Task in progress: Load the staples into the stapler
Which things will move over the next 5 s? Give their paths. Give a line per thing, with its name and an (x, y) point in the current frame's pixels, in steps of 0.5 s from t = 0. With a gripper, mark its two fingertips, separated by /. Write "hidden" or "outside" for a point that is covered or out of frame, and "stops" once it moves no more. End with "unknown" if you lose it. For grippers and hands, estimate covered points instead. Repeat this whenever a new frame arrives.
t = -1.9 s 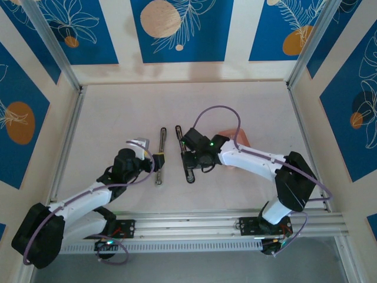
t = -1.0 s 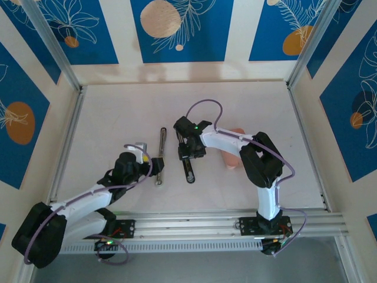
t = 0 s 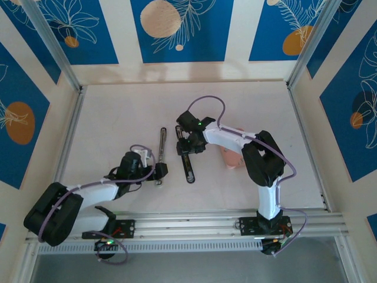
silver and cream stapler: (161, 156) (163, 157) (166, 157) (166, 157) (166, 157) (166, 157) (168, 156) stops
robot's left gripper: (156, 171)/(168, 169) (163, 170)/(174, 168) (161, 170)/(173, 169) (156, 170)/(169, 168) (158, 171)/(171, 169) (162, 164)/(175, 162) (167, 164)/(179, 163) (170, 163)/(182, 162) (161, 157)/(174, 156) (159, 159)/(173, 159) (157, 159)/(171, 160)
robot's right gripper: (182, 152)/(192, 151) (181, 154)/(191, 152) (182, 157)/(191, 155) (185, 153)/(190, 152) (187, 150)/(196, 148) (189, 144)/(198, 142) (193, 144)/(202, 143) (200, 145)/(209, 144) (225, 145)/(233, 146) (227, 148)/(235, 150) (223, 145)/(231, 147)

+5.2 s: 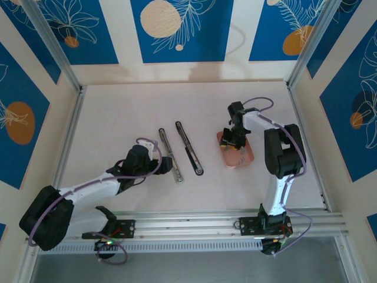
robot's left gripper: (156, 160)/(171, 160) (156, 159)/(170, 160) (155, 159)/(170, 159) (155, 157)/(170, 158) (155, 155)/(169, 156) (154, 154)/(168, 156) (152, 156)/(167, 158) (149, 160)/(164, 160) (145, 160)/(161, 159) stops
robot's right gripper: (223, 146)/(230, 148) (227, 148)/(231, 149) (227, 148)/(231, 149) (229, 146)/(231, 147) (226, 137)/(228, 137) (207, 148)/(209, 147) (195, 157)/(197, 156) (183, 163)/(185, 162) (178, 171)/(180, 170) stops

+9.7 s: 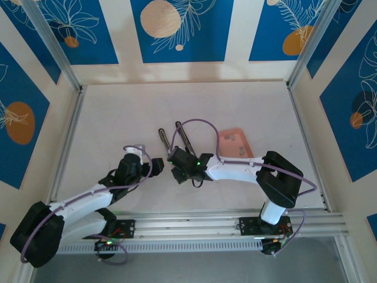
robot's left gripper: (144, 161)/(160, 160) (144, 161)/(160, 160) (144, 161)/(160, 160) (144, 161)/(160, 160) (144, 161)/(160, 159) (143, 162)/(159, 160) (125, 149)/(144, 148) (121, 157)/(132, 166) (116, 158)/(124, 164) (116, 160)/(123, 165) (118, 164)/(123, 167)
robot's right gripper: (179, 171)/(180, 170) (180, 172)/(182, 171) (180, 172)/(182, 171) (178, 170)/(180, 168) (180, 172)/(181, 170) (179, 170)/(182, 168) (178, 163)/(182, 161) (180, 161)/(184, 159) (186, 161)/(190, 159) (190, 162)/(194, 160) (191, 163)/(195, 160)

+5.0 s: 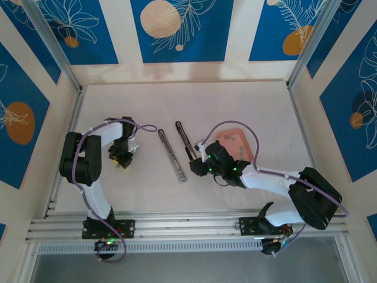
strip of staples: (119, 166) (119, 167) hidden (149, 144) (160, 147) (163, 150) (164, 151) (166, 154) (169, 157) hidden hidden
robot's left gripper: (118, 164)/(123, 167) (120, 165)/(122, 167) (123, 155)/(125, 156) (144, 144)/(146, 145) (158, 142)/(159, 144) (162, 147)/(163, 150) (163, 147)/(164, 150) (164, 148)/(164, 151) (156, 141)/(163, 152) (141, 146)/(155, 152) (140, 149)/(155, 154)
robot's right gripper: (191, 163)/(195, 160) (193, 162)/(197, 160) (193, 160)/(197, 158) (190, 150)/(194, 147) (181, 153)/(183, 145) (166, 157)/(165, 148) (165, 159)/(164, 151) (164, 156)/(164, 153) (174, 158)/(174, 156) (198, 175)/(200, 174) (203, 190)/(205, 189)

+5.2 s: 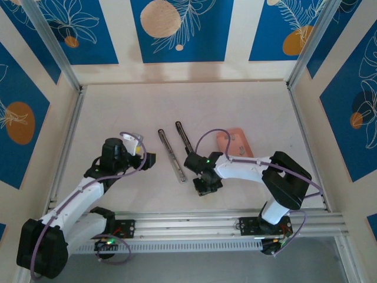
robot's left gripper: (140, 149)/(155, 154) (140, 148)/(155, 153) (140, 148)/(155, 153) (140, 148)/(155, 154) (140, 148)/(155, 154) (144, 155)/(157, 156) stops
robot's right gripper: (203, 192)/(207, 191) (201, 185)/(208, 183) (201, 187)/(208, 185) (201, 189)/(206, 187) (203, 188)/(207, 187) (187, 167)/(190, 166) (180, 168)/(183, 166) (178, 171)/(181, 169) (179, 172)/(182, 170) stops

